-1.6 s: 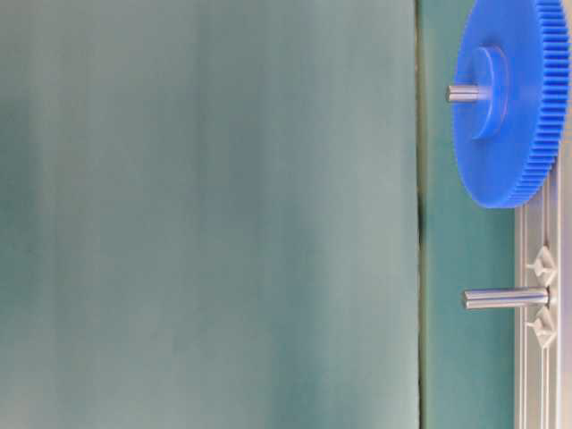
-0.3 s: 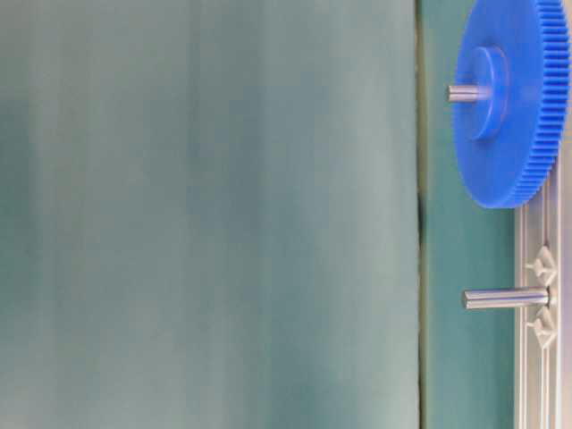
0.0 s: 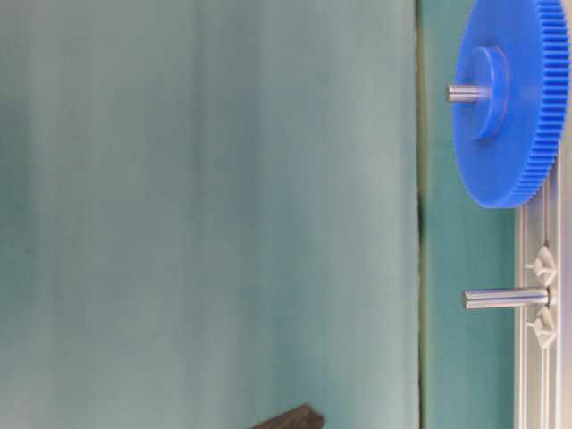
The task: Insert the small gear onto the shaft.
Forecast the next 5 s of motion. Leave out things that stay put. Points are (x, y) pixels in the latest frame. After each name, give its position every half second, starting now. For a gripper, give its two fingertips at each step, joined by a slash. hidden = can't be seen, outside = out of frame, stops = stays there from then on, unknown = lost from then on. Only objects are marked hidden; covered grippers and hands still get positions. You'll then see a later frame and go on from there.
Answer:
black robot gripper: (324, 422)/(311, 411) (417, 393)/(406, 382) (510, 363)/(501, 353) outside outside outside outside outside outside outside outside

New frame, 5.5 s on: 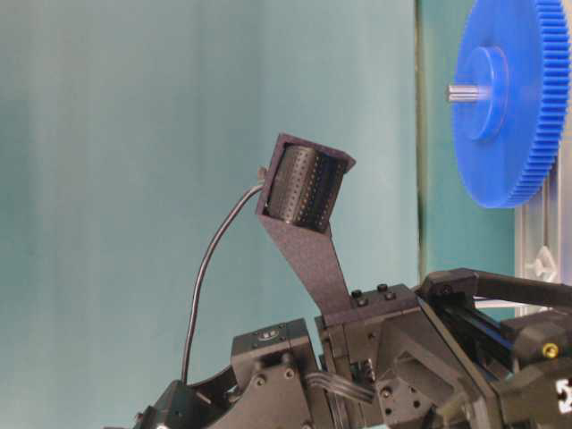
small blue gear: hidden hidden hidden hidden hidden hidden hidden hidden (467, 305) (440, 304) (417, 306)
black robot gripper: outside outside outside outside outside outside outside outside (459, 307)/(438, 290) (433, 308)/(414, 291) (410, 309)/(395, 295)

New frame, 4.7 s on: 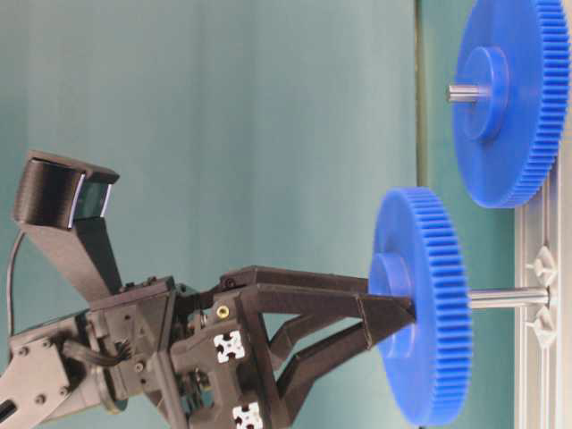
small blue gear: (422, 306) (413, 306) (418, 297) (451, 299) (463, 297) (464, 299) (465, 302) (471, 301) (473, 298) (470, 298) (466, 298)
black robot gripper: (414, 310)/(398, 293) (408, 308)/(392, 296) (412, 299)/(397, 289) (446, 301)/(429, 291) (459, 296)/(441, 288) (460, 296)/(442, 288) (459, 298)/(442, 290) (467, 303)/(449, 292) (469, 299)/(451, 287) (466, 298)/(448, 287) (461, 298)/(443, 287)

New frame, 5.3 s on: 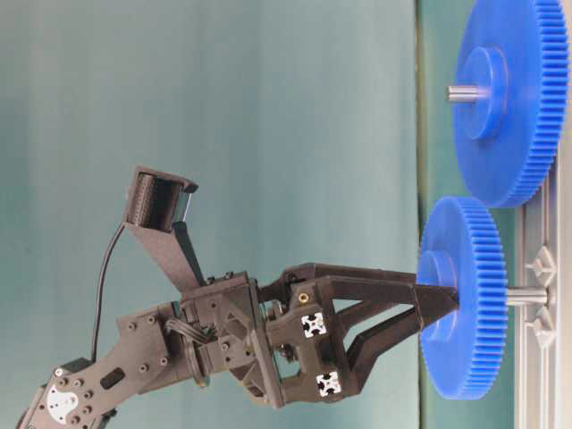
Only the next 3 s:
small blue gear: (463, 298) (460, 299) (500, 298) (525, 298) stops
black robot gripper: (458, 298)/(441, 287) (451, 294)/(435, 285) (461, 293)/(433, 283) (467, 293)/(432, 282) (467, 293)/(432, 282) (447, 296)/(415, 284) (395, 300)/(370, 287)

